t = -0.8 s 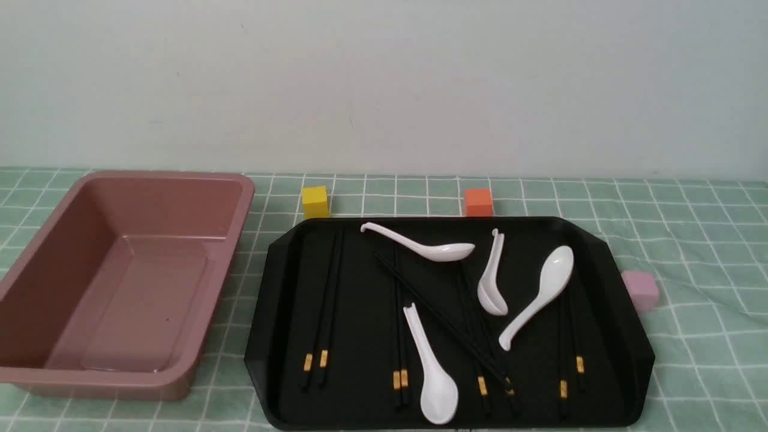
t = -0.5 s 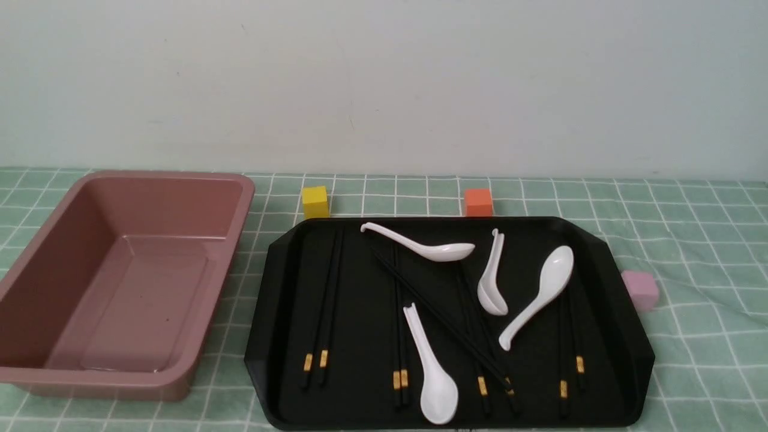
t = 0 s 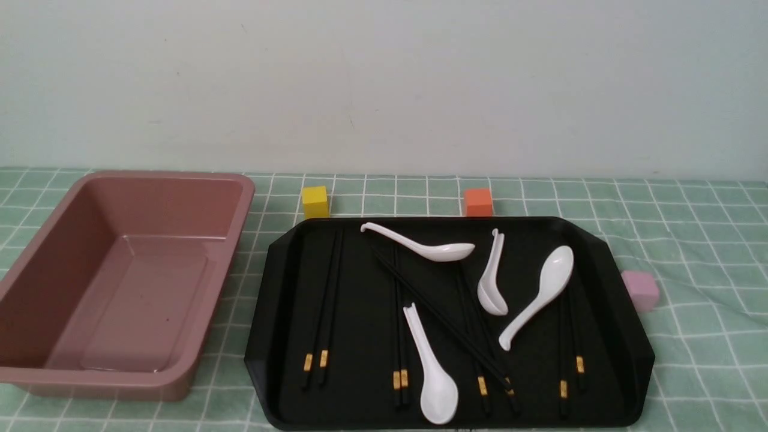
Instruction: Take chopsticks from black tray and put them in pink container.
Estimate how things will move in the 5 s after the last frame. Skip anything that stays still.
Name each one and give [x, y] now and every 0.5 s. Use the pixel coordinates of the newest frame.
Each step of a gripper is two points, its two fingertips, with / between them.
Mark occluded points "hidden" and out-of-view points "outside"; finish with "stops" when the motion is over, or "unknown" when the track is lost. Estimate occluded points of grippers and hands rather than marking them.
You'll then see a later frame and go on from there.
black robot gripper: outside outside outside outside outside outside [36, 422]/[91, 402] [275, 401]/[337, 400] [310, 358]/[356, 360] [315, 352]/[346, 353] [320, 346]/[335, 346]

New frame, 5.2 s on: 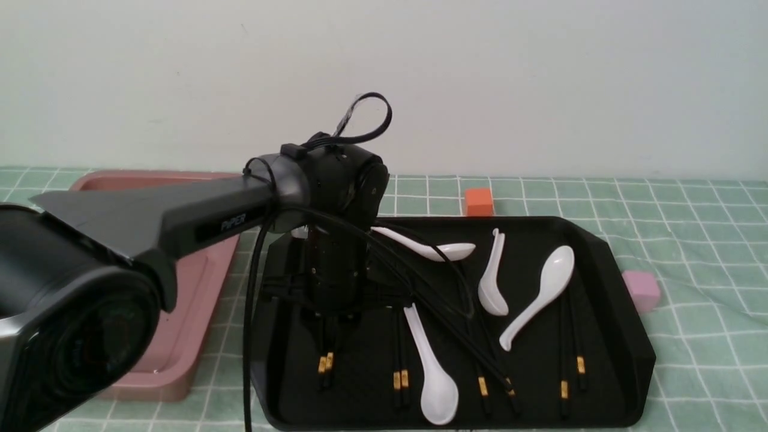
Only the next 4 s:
black chopstick with gold band: [329, 310] [239, 228] [109, 268] [120, 299] [122, 305] stops
black chopstick with gold band: [335, 307] [245, 225] [128, 266] [171, 297] [180, 304] stops
black robot gripper: [322, 346]/[336, 346] [234, 257]/[251, 254] [86, 295]/[114, 296] [56, 296]/[109, 307] outside outside outside outside outside

